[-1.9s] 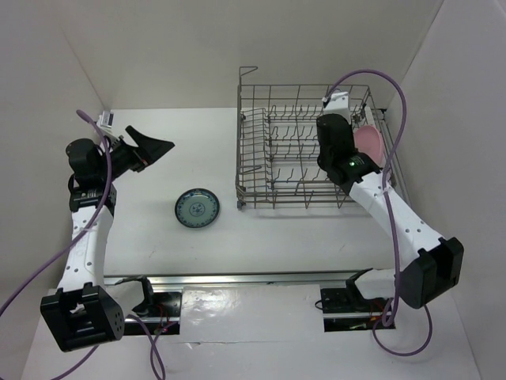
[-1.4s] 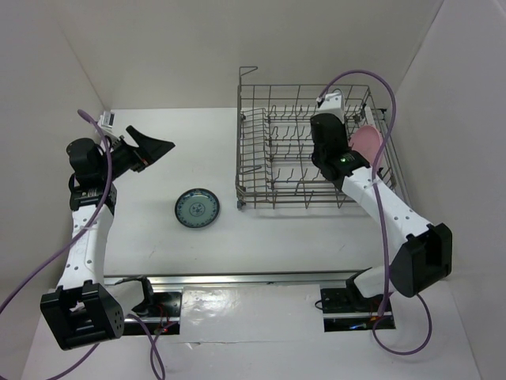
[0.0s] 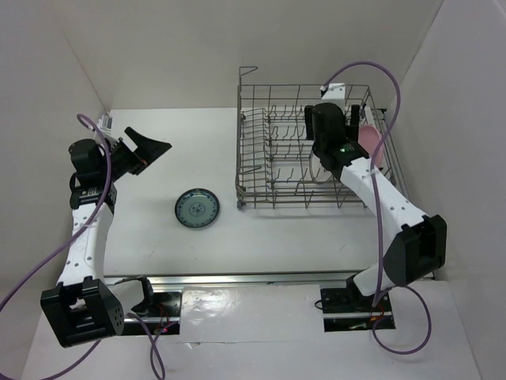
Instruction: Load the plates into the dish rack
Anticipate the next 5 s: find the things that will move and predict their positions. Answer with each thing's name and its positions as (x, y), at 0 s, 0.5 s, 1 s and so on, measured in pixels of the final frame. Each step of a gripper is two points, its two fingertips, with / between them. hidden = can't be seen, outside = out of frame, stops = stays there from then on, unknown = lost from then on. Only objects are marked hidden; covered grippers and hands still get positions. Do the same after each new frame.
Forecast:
blue patterned plate: (197, 208) (197, 208) (197, 208) (197, 208) (199, 207) (195, 199) (188, 183) (188, 161) (206, 166) stops
robot's left gripper: (157, 155)/(169, 144) (157, 203)/(168, 185) (162, 224)/(172, 205) (172, 219)/(182, 202) (176, 215)/(183, 204) (183, 209)/(183, 209) (164, 188)/(164, 188) (166, 165)/(166, 165) (182, 166)/(182, 166) stops
robot's right gripper: (321, 125)/(350, 125) (292, 111)/(328, 107) (250, 146)/(283, 130) (249, 147)/(282, 131) (251, 149)/(282, 133) (249, 150)/(281, 133) (251, 148)/(283, 132) (238, 153)/(268, 129) (236, 147)/(261, 124) (233, 147)/(258, 125) (222, 152)/(243, 130)

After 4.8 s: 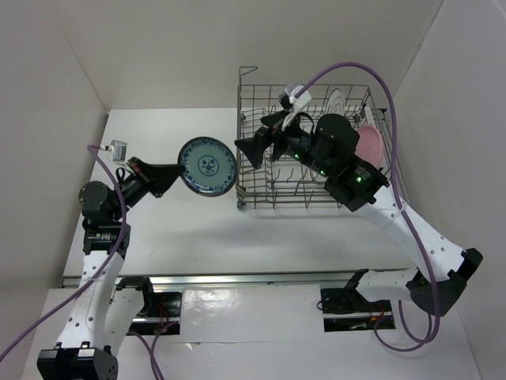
blue patterned plate: (208, 166) (208, 166) (208, 165) (223, 143) (279, 86) hidden hidden hidden hidden hidden hidden
robot's left gripper: (183, 165)/(183, 165) (183, 165)/(183, 165) (183, 165)/(183, 165) (176, 162)/(188, 166) (173, 166)/(187, 166) (167, 168)/(182, 164) stops
robot's right gripper: (235, 141)/(259, 120) (215, 163)/(233, 142) (223, 151)/(224, 150) (236, 137)/(237, 136) (301, 76)/(302, 76) (306, 84)/(306, 84) (321, 88)/(322, 88) (318, 91)/(319, 91) (314, 96)/(314, 96) (308, 103)/(309, 103) (309, 104)/(310, 104)

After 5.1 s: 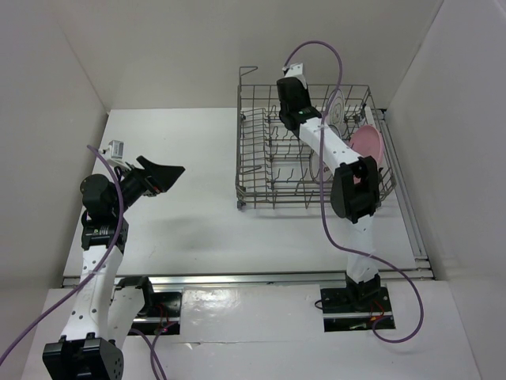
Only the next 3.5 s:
robot's left gripper: (169, 170)/(182, 167) (169, 170)/(182, 167) (169, 170)/(182, 167) (169, 169)/(182, 167) (149, 153)/(169, 147) (137, 166)/(161, 161) (138, 171)/(161, 165) (137, 171)/(161, 165)
robot's right gripper: (308, 105)/(309, 105) (305, 108)/(307, 108) (303, 110)/(306, 109) (290, 104)/(314, 99) (286, 110)/(325, 107) (333, 161)/(370, 159) (352, 161)/(390, 161) (354, 162)/(392, 160)

